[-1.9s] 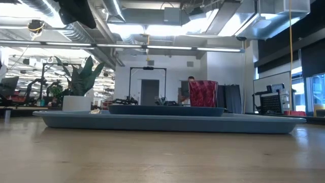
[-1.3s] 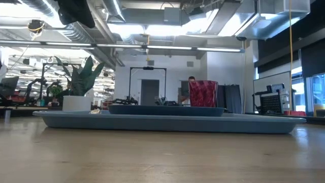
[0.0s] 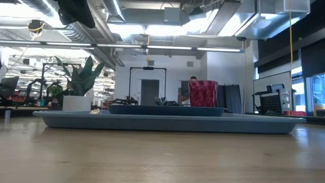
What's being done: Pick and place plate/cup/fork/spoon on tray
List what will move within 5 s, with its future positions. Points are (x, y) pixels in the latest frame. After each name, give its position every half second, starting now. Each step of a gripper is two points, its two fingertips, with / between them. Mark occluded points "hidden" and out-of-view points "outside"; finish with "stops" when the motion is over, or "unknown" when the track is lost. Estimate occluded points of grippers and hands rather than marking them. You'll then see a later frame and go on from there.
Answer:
robot's left gripper: (93, 26)/(93, 26) (94, 25)/(94, 25) (94, 25)/(94, 25) (95, 25)/(95, 25) (95, 25)/(95, 25) (96, 24)/(96, 24) (97, 24)/(97, 24) (101, 20)/(101, 20) stops

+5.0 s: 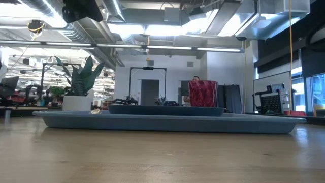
robot's right gripper: outside outside outside outside outside outside outside/(322, 115) outside outside outside outside

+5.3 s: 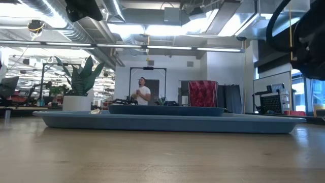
metal fork with orange handle: (323, 120) (323, 120) (319, 123) (310, 84) (277, 64) (258, 94) (245, 127) (237, 133) (229, 138) stops
robot's left gripper: (101, 18)/(101, 18) (101, 18)/(101, 18) (100, 17)/(100, 17) (100, 17)/(100, 17) (100, 18)/(100, 18) (100, 18)/(100, 18) (100, 18)/(100, 18) (100, 18)/(100, 18) (97, 16)/(97, 16) (105, 8)/(103, 2) (125, 21)/(119, 18)
robot's right gripper: outside outside outside outside (286, 48)/(286, 48) (240, 97)/(240, 97) (211, 115)/(211, 115) (196, 115)/(196, 115) (214, 71)/(214, 71) outside outside

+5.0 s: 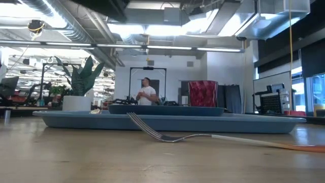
metal fork with orange handle: (229, 138) (229, 138) (229, 138) (232, 138) (234, 138) (234, 136) (235, 133) (234, 125) (232, 134) (214, 76) (196, 18)
robot's left gripper: (125, 21)/(119, 18) (119, 80)/(110, 83) (118, 101)/(108, 108) (128, 113)/(118, 120) (131, 110)/(120, 118) (140, 110)/(130, 117) (145, 126)/(135, 133) (141, 132)/(135, 137) (146, 118)/(146, 118) (153, 59)/(153, 59) (123, 21)/(123, 21)

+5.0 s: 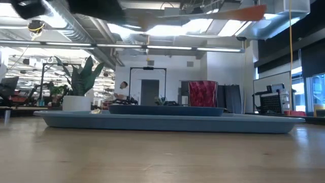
metal fork with orange handle: (196, 18) (168, 54) (121, 55) (74, 56) (85, 59) (95, 60) (103, 49) (123, 33) (137, 25) (141, 21) (139, 19)
robot's left gripper: (123, 21)/(123, 21) (81, 40)/(81, 40) outside outside outside outside outside outside outside outside outside

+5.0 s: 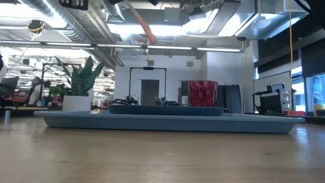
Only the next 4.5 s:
metal fork with orange handle: (139, 19) (141, 23) (151, 34) (182, 51) (208, 57) (219, 65) (244, 109) (218, 119) (190, 129) (172, 136)
robot's left gripper: outside outside outside outside (62, 2)/outside (61, 1)/outside stops
robot's right gripper: outside (115, 0)/(115, 1) (130, 18)/(131, 18) (152, 40)/(152, 40) (186, 59)/(186, 59) (173, 59)/(173, 59) (206, 108)/(206, 108) (179, 131)/(179, 131) (151, 130)/(153, 129) (140, 120)/(144, 119)

